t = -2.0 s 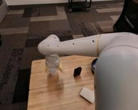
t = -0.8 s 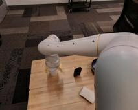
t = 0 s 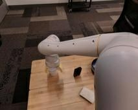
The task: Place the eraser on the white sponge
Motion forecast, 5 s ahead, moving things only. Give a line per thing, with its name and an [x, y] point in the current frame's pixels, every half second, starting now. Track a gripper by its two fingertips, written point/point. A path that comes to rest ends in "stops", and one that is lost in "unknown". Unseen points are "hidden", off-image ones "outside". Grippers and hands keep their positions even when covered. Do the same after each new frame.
robot's right gripper: [49, 72]/[62, 70] [49, 72]/[62, 70] [49, 72]/[62, 70] [49, 72]/[62, 70] [49, 72]/[62, 70] [49, 72]/[62, 70] [49, 72]/[62, 70] [49, 72]/[62, 70] [49, 72]/[62, 70] [49, 71]/[63, 70] [53, 68]/[67, 68]

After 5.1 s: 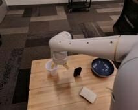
robot's right gripper: [55, 68]/[69, 67] [65, 66]/[78, 65] [65, 66]/[79, 64] [65, 66]/[79, 64] [68, 66]/[81, 65] [71, 66]/[85, 64] [74, 69]/[87, 65] [74, 71]/[86, 66] [74, 72]/[85, 67] [74, 73]/[85, 69] [78, 72]/[81, 71]

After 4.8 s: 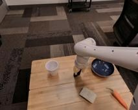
black eraser with red label: [78, 72] [80, 70] [82, 67] [83, 65] [83, 64] stops
robot's right gripper: [76, 73]/[82, 70] [79, 71]/[80, 71] [77, 71]/[80, 70] [76, 69]/[90, 65] [75, 66]/[90, 64] [76, 62]/[92, 63] [77, 60]/[92, 63] [76, 60]/[92, 62] [74, 58]/[88, 61] [74, 58]/[88, 60] [75, 57]/[88, 60]

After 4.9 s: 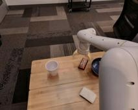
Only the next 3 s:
black eraser with red label: [83, 64] [83, 64] [83, 64] [83, 64] [83, 64] [82, 64] [80, 63]
robot's right gripper: [75, 57]/[89, 60] [74, 58]/[87, 60] [74, 59]/[87, 61] [73, 60]/[86, 62] [75, 61]/[88, 63] [79, 62]/[85, 63] [80, 60]/[81, 60]

